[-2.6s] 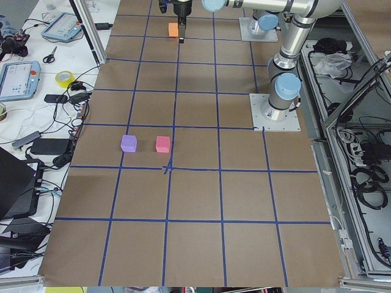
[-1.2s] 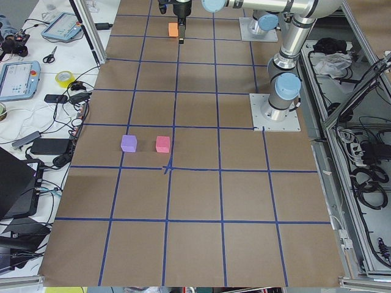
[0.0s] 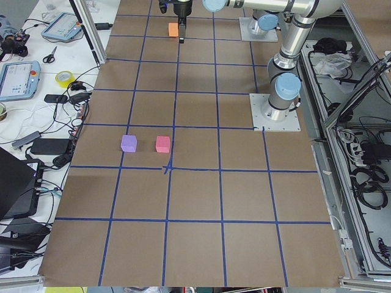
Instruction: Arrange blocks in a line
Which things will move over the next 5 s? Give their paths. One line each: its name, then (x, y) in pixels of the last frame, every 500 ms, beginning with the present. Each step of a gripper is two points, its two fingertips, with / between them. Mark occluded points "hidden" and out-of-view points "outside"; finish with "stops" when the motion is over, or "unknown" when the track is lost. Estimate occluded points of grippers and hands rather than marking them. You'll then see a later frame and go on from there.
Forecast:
orange block: (173, 30) (173, 30) (173, 30) (173, 30) (173, 30) (173, 30) (169, 28) (165, 36) (160, 47) (157, 55) (155, 59)
robot's right gripper: outside outside (179, 10)/(180, 1) (171, 25)/(171, 17) (171, 31)/(172, 23) (172, 33)/(172, 27) (168, 30)/(168, 25) (165, 37)/(166, 32) (159, 49)/(160, 44) (154, 58)/(156, 53) (152, 62)/(154, 57)

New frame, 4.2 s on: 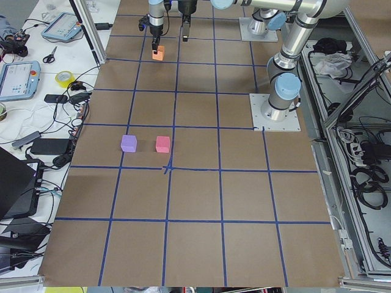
orange block: (158, 53) (156, 57) (155, 61) (154, 61) (154, 62) (154, 62) (154, 62) (154, 62) (154, 62) (149, 67) (144, 72)
robot's left gripper: (185, 42)/(185, 29) (186, 41)/(187, 28) (186, 41)/(186, 29) (187, 42)/(187, 29) (186, 44)/(186, 32) (175, 49)/(176, 37) (160, 56)/(162, 43) (154, 62)/(157, 51) (153, 65)/(156, 54) (152, 66)/(154, 59) (147, 70)/(148, 64)
robot's right gripper: (156, 55)/(158, 50) (152, 61)/(154, 56) (152, 63)/(154, 58) (152, 63)/(154, 58) (151, 60)/(154, 52) (154, 32)/(157, 24) (163, 4)/outside outside stops

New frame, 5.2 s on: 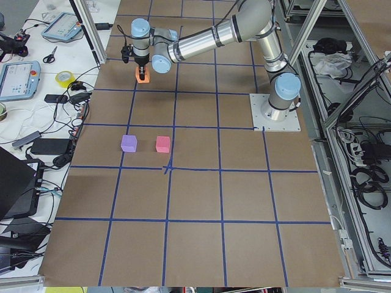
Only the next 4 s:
orange block: (142, 74) (141, 99) (140, 124) (141, 138) (143, 141) (145, 143) stops
robot's left gripper: (143, 79)/(143, 72) (136, 105)/(137, 97) (136, 132)/(139, 123) (139, 143)/(142, 134) (142, 147)/(144, 137) (145, 149)/(146, 139) (146, 150)/(147, 140) (146, 139)/(150, 124) (161, 79)/(165, 65)

